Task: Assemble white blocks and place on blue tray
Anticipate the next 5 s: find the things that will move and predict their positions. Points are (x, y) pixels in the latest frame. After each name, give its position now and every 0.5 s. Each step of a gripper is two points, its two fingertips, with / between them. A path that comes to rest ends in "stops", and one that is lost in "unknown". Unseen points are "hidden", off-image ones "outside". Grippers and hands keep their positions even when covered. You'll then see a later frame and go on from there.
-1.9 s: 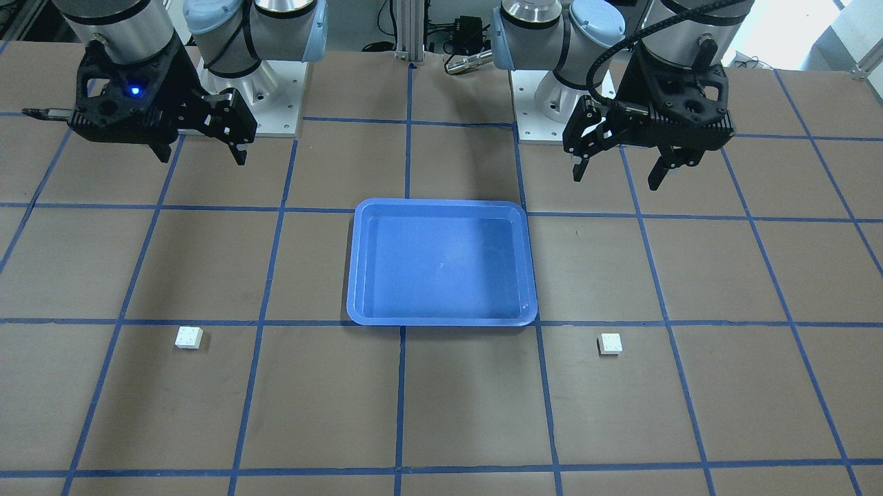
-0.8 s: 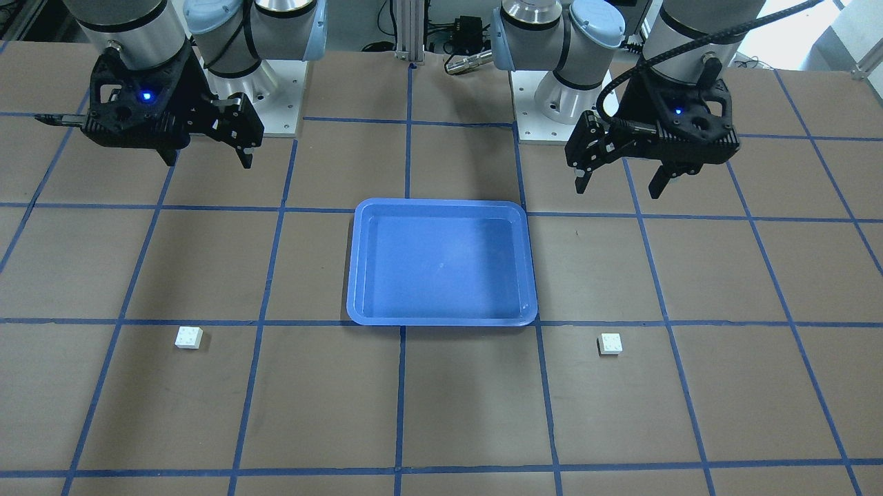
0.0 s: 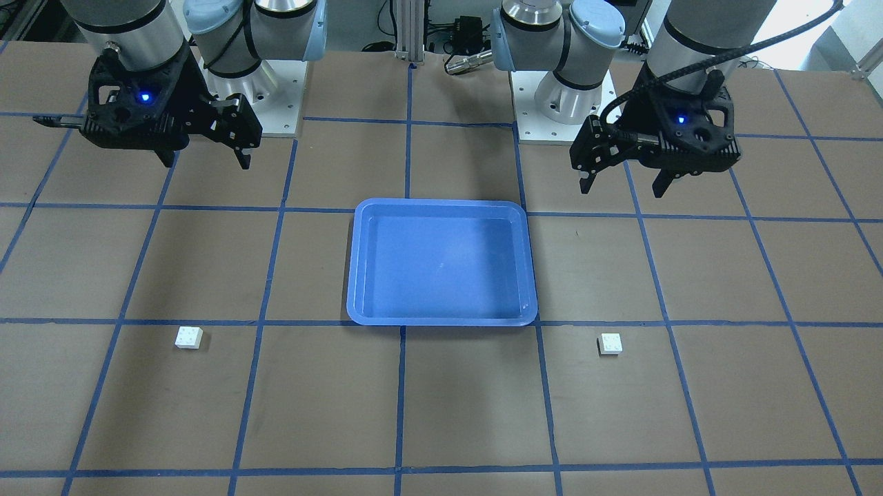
small white block: (610, 343) (610, 343) (610, 343) (610, 343) (610, 343) (610, 343) (606, 341) (602, 339) (594, 334) (498, 288) (453, 265)
robot's left gripper: (647, 201)/(582, 197) (657, 261)/(597, 259) (655, 324)/(600, 322) (657, 346)/(607, 344) (639, 346)/(593, 348) (629, 347)/(583, 344) (623, 347)/(590, 345) (620, 350)/(602, 349) (584, 331)/(565, 331) (514, 294)/(494, 294) (469, 270)/(451, 270)
robot's right gripper: (244, 165)/(175, 163) (231, 168)/(162, 169) (169, 182)/(98, 203) (119, 237)/(57, 282) (109, 254)/(58, 304) (126, 283)/(90, 338) (138, 299)/(111, 353) (155, 328)/(129, 380) (174, 312)/(153, 363) (183, 297)/(163, 347) (178, 310)/(163, 360)

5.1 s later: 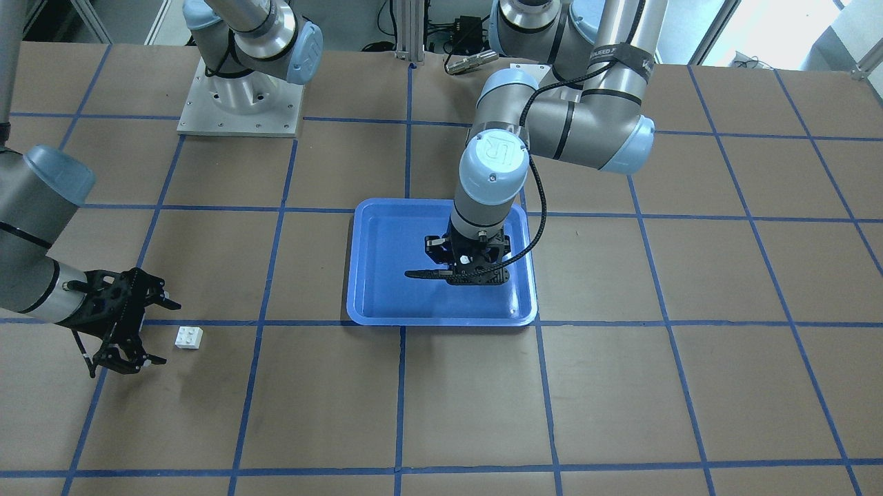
small white block: (189, 338) (189, 338) (189, 337) (188, 335) (188, 333) (216, 324) (262, 311) (311, 297) (370, 277) (384, 267) (394, 263)
robot's left gripper: (465, 267)/(447, 267) (459, 266)/(441, 267) (458, 261)/(441, 262) (456, 261)/(439, 261) (469, 259)/(427, 260) (474, 262)/(428, 262) (477, 264)/(432, 266) (473, 261)/(440, 262) (459, 258)/(459, 258) (450, 256)/(450, 256) (448, 255)/(448, 255)
robot's right gripper: (178, 311)/(164, 361) (184, 311)/(171, 360) (193, 309)/(181, 355) (194, 317)/(186, 347) (192, 323)/(188, 344) (203, 324)/(197, 345) (248, 311)/(245, 333) (307, 293)/(306, 314) (368, 270)/(369, 290) (385, 261)/(386, 279) (395, 255)/(394, 273)

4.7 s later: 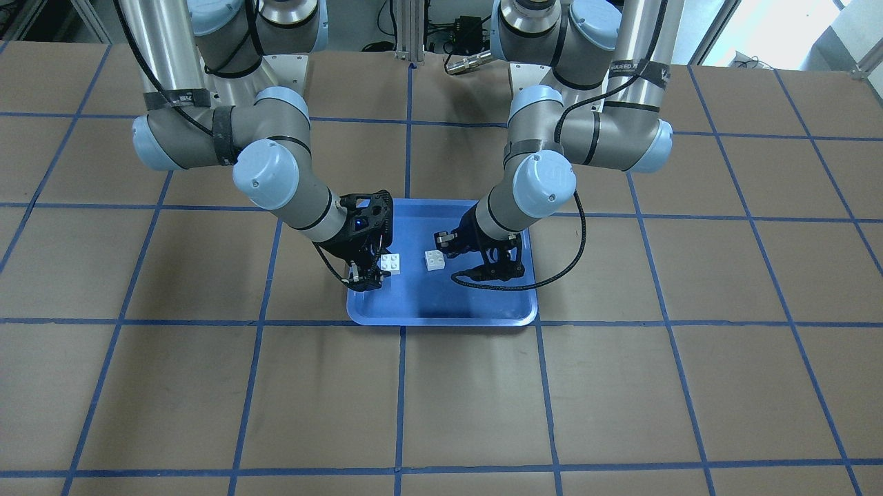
small white block: (389, 263) (397, 263) (404, 263) (410, 263) stops
robot's right gripper: (387, 259)/(387, 277) (397, 255)/(396, 273) (401, 262)/(401, 279) (407, 259)/(407, 276) (408, 259)/(409, 276) (409, 259)/(409, 276) (413, 256)/(414, 273) (413, 250)/(414, 276) (411, 247)/(412, 282) (405, 245)/(403, 286) (375, 248)/(353, 293)

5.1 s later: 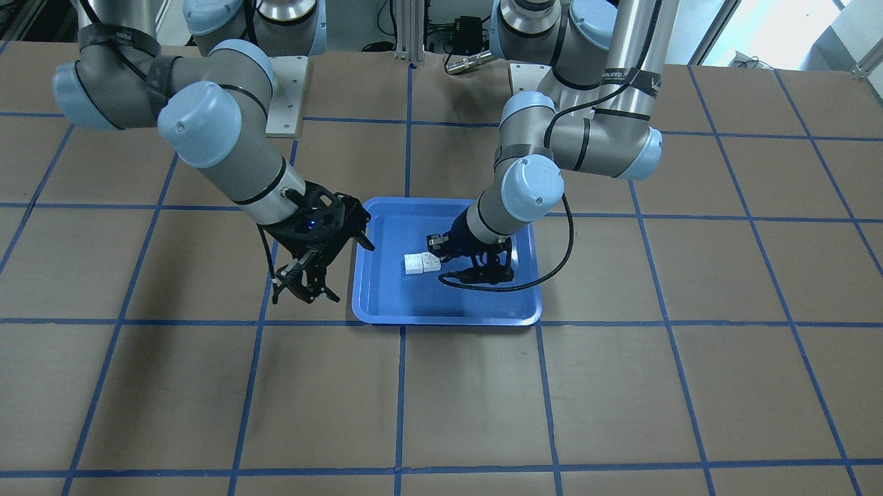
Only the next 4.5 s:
robot's left gripper: (441, 259)/(441, 259) (441, 259)/(440, 259) (440, 260)/(440, 260) (440, 262)/(440, 262) (451, 270)/(450, 270) (502, 264)/(501, 264) (584, 224)/(583, 224) (633, 188)/(607, 186) (659, 179)/(591, 171) (666, 190)/(597, 181)
robot's right gripper: (371, 250)/(343, 295) (336, 254)/(281, 290) (255, 222)/(185, 237) (222, 175)/(153, 174) (225, 170)/(157, 161) (229, 165)/(160, 155) stops

